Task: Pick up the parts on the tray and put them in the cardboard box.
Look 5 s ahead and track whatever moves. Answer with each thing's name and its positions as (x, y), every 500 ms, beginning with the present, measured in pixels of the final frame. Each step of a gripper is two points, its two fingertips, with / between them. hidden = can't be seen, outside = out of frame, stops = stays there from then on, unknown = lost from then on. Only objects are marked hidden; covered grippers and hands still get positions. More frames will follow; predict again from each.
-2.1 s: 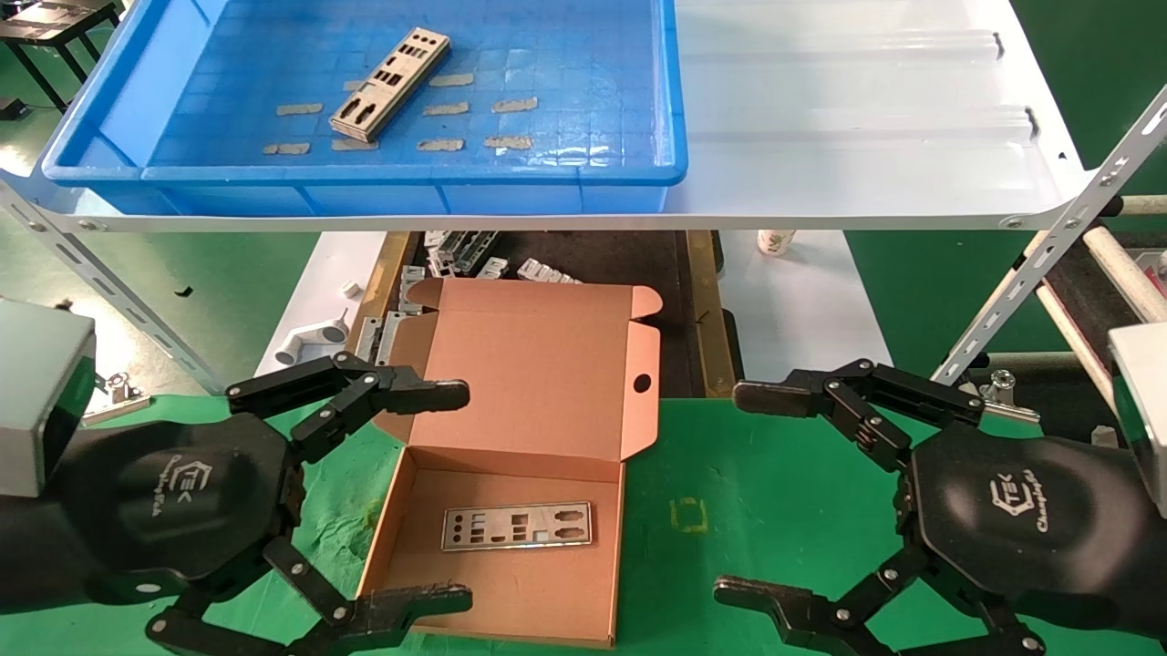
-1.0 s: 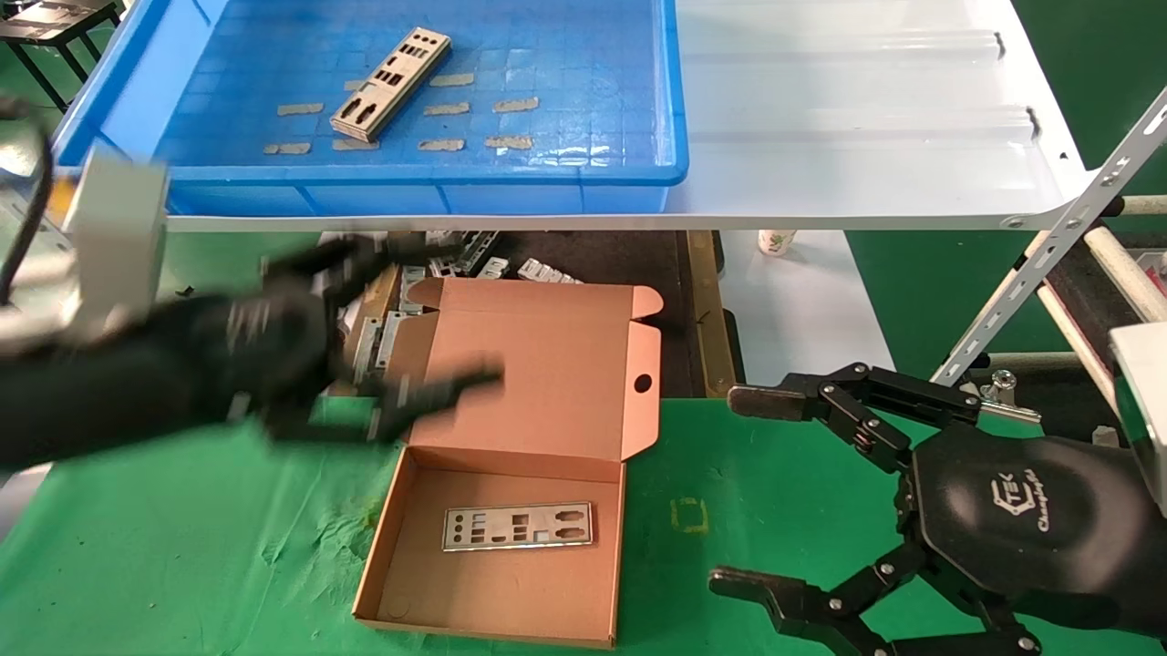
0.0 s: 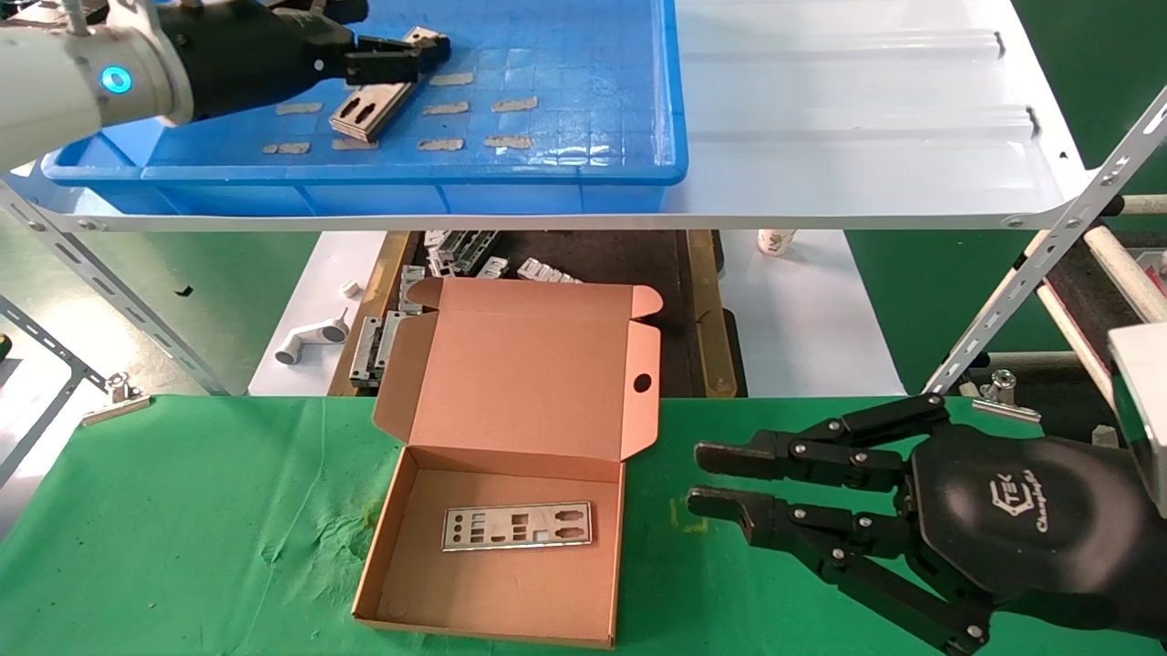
metal I/O shield plate: (390, 82) (390, 82) (390, 82) (390, 82) (391, 81) (392, 63) (406, 35) (488, 236) (504, 443) (513, 529) (516, 517)
left gripper: (367, 7)/(449, 47) (362, 29)/(444, 63) (367, 40)/(446, 72) (377, 47)/(444, 74) (388, 52)/(436, 72) (395, 39)/(430, 54) (418, 24)/(449, 42) (518, 198)/(523, 267) (536, 418)/(531, 476) (544, 510)/(538, 554) (545, 495)/(541, 542)

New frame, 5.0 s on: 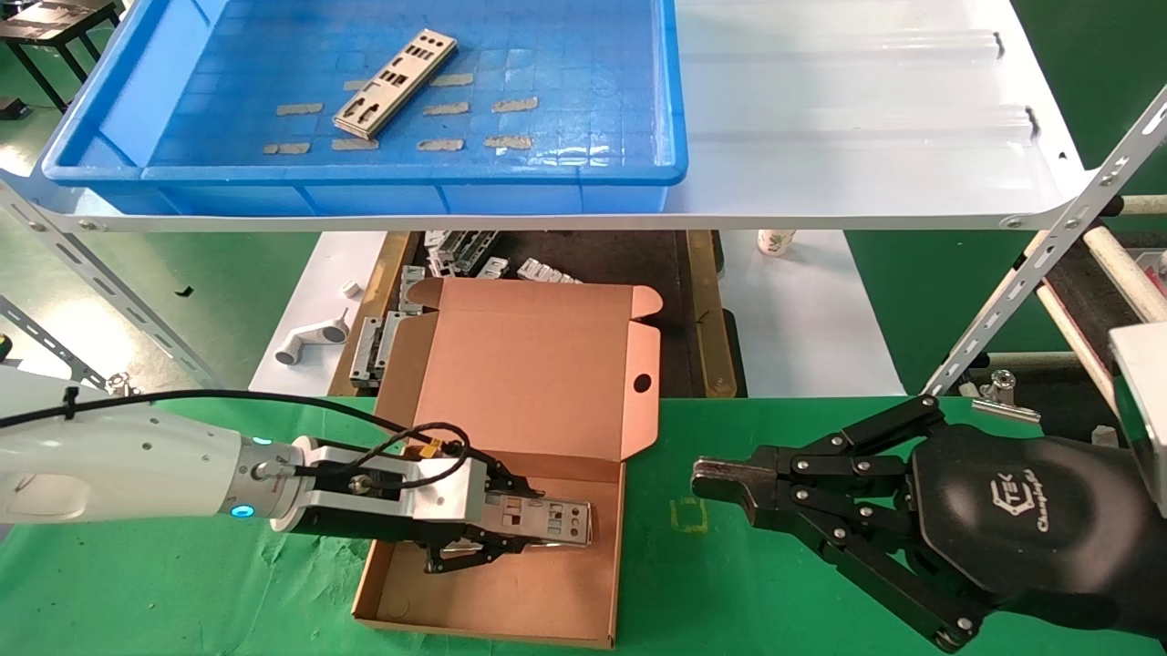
left gripper: (545, 496)/(542, 541) (535, 485)/(536, 551) (538, 437)/(540, 542) (530, 409)/(544, 535) (514, 389)/(531, 532) (497, 391)/(510, 556) (481, 393)/(488, 582) (467, 395)/(469, 604) stops
right gripper: (693, 470)/(693, 485) (693, 470)/(693, 485) (693, 468)/(691, 485) (699, 446)/(689, 511) (716, 412)/(698, 558) (723, 405)/(704, 570) (729, 400)/(710, 580) (735, 395)/(715, 589) stops

